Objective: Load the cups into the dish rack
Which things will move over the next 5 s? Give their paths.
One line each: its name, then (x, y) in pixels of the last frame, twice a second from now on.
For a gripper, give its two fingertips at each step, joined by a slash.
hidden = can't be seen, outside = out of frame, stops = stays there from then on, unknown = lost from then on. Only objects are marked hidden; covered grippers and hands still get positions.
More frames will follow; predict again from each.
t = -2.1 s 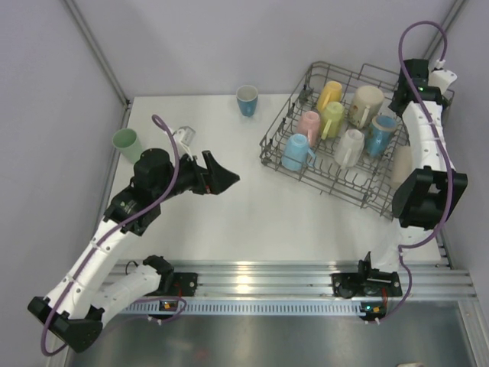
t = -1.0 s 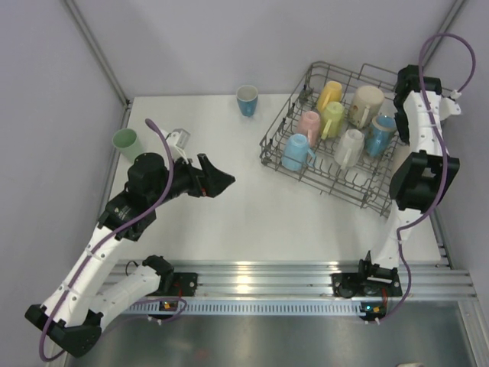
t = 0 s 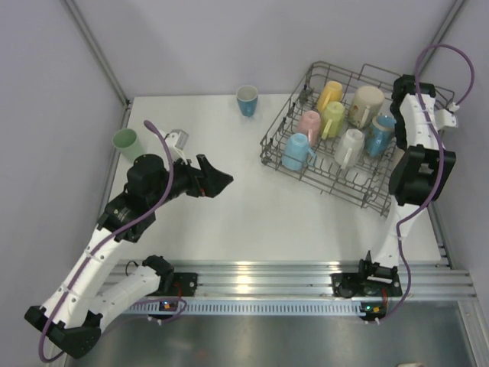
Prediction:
beige tumbler: (403, 167) (402, 165) (401, 163) (399, 160) (398, 156) (399, 160) (402, 166) (404, 167) (404, 167) (404, 166) (402, 163)
robot's right gripper: (407, 139)/(408, 151) (406, 145)/(407, 150) (404, 141)/(404, 143) (404, 140)/(405, 142) (410, 140)/(411, 143) (414, 140)/(415, 142) (417, 126)/(419, 130) (412, 127)/(415, 132) (411, 145)/(411, 145) (413, 151)/(413, 151) (410, 146)/(410, 146)

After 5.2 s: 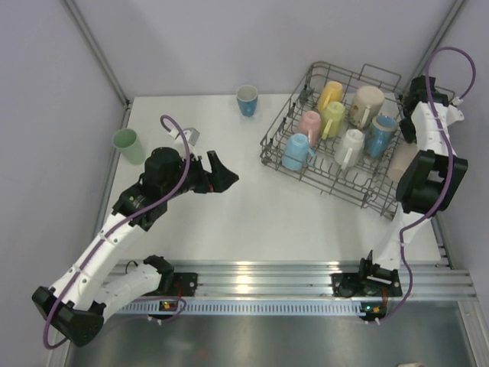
robot's left gripper: (216, 176)/(237, 176) (219, 176)/(241, 175) (227, 171)/(247, 174) (236, 169)/(255, 176) (223, 164)/(244, 172) (221, 166)/(243, 173) (223, 161)/(246, 166) (244, 141)/(266, 145) (256, 131)/(277, 134) (246, 129)/(265, 129) (255, 138)/(270, 137)
robot's right gripper: (409, 142)/(409, 142) (409, 143)/(409, 143) (410, 142)/(410, 142) (409, 129)/(414, 139) (404, 131)/(408, 141) (405, 126)/(408, 134) (400, 105)/(409, 112) (388, 104)/(398, 112) (384, 98)/(396, 106) (397, 119)/(405, 129) (402, 124)/(406, 136)

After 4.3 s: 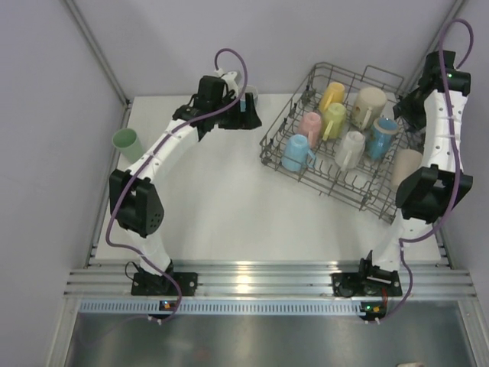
robot's left gripper: (241, 124)/(261, 125) (255, 136)/(271, 136) (256, 142)/(269, 141) (261, 145)/(268, 145) stops
robot's right gripper: (396, 120)/(405, 130) (398, 123)/(404, 134) (404, 129)/(407, 141) (402, 146)/(403, 156) (407, 145)/(408, 155) (410, 147)/(412, 155) (409, 150)/(411, 156) (409, 149)/(412, 157) (407, 152)/(407, 152) (409, 150)/(409, 150) (417, 146)/(417, 146)

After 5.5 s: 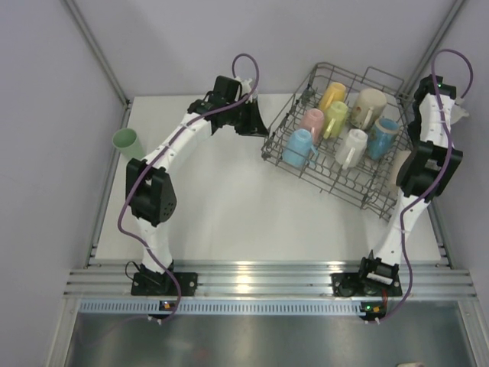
beige tumbler: (402, 171) (402, 171) (403, 172) (405, 172) (407, 172) (406, 171) (405, 169) (405, 167) (406, 164) (405, 158) (406, 156)
robot's left gripper: (265, 134)/(267, 133) (264, 137)/(266, 136) (257, 141)/(264, 140) (253, 113)/(265, 111) (295, 111)/(303, 110) (316, 131)/(323, 131) (333, 136)/(334, 135) (352, 140)/(353, 139) (356, 145)/(357, 144) (355, 147)/(356, 146) (358, 156)/(359, 155)
robot's right gripper: (417, 149)/(417, 150) (416, 149)/(417, 149) (412, 147)/(412, 148) (414, 140)/(415, 141) (426, 145)/(427, 146) (407, 159)/(408, 159) (409, 152)/(410, 153) (406, 149)/(407, 150) (407, 145)/(409, 147) (415, 147)/(417, 149) (416, 148)/(418, 150)

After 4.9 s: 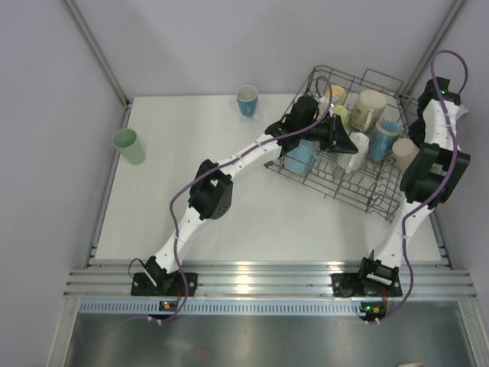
wire dish rack: (363, 142) (364, 143) (365, 144) (367, 146) (367, 146) (368, 147) (367, 147) (367, 148) (366, 149) stops
beige tumbler: (406, 156) (408, 156) (410, 155) (411, 158) (411, 161) (412, 163) (413, 167) (413, 172) (413, 174) (413, 176) (413, 179)
light blue mug: (300, 155) (302, 156) (304, 158) (306, 161) (306, 161) (307, 161) (307, 162) (306, 163) (305, 166) (304, 169) (303, 171)
pink mug: (312, 132) (313, 133) (314, 134) (316, 136) (317, 136) (317, 137) (316, 138) (316, 138) (314, 140) (312, 143) (312, 145)
lime green mug: (336, 123) (337, 124) (338, 126) (338, 128) (338, 128) (338, 128) (338, 129) (338, 129) (337, 131) stops
yellow mug: (332, 100) (332, 101) (332, 103) (331, 106) (330, 106) (330, 106) (330, 107) stops
white mug: (354, 151) (355, 152) (358, 153) (359, 156) (360, 156) (360, 156) (359, 157) (358, 157) (357, 159) (356, 161) (356, 163)
robot's left gripper: (356, 152)/(358, 151) (362, 163)/(364, 163) (359, 166)/(360, 166) (340, 160)/(341, 160) (310, 138)/(311, 138) (305, 142)/(306, 142) (298, 144)/(299, 144) (278, 135)/(278, 135) (267, 148)/(273, 146) (259, 133)/(272, 130) (270, 144)/(282, 143)
robot's right gripper: (416, 148)/(418, 150) (416, 148)/(418, 150) (415, 148)/(416, 149) (414, 148)/(416, 149) (414, 147)/(416, 149) (413, 146)/(415, 148) (412, 145)/(415, 147) (409, 141)/(415, 146) (407, 142)/(413, 149) (402, 140)/(412, 152) (403, 142)/(414, 155)

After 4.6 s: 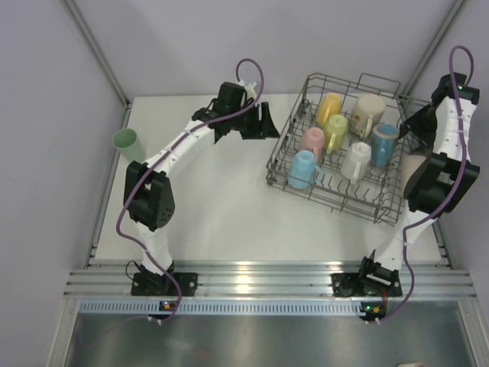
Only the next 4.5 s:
beige tumbler: (413, 177) (413, 180) (413, 183) (413, 183) (413, 183) (411, 183) (410, 183) (408, 181) stops
robot's left gripper: (265, 137)/(278, 136) (269, 149)/(281, 148) (270, 151)/(281, 150) (276, 150)/(278, 150) (277, 150)/(277, 150) (275, 151)/(275, 151) (272, 150)/(272, 150) stops
robot's right gripper: (401, 140)/(413, 152) (404, 142)/(414, 156) (414, 144)/(422, 157) (417, 139)/(424, 152) (411, 149)/(418, 161) (410, 162)/(413, 172) (406, 166)/(408, 177) (405, 166)/(407, 175) (416, 146)/(416, 146) (411, 146)/(416, 154)

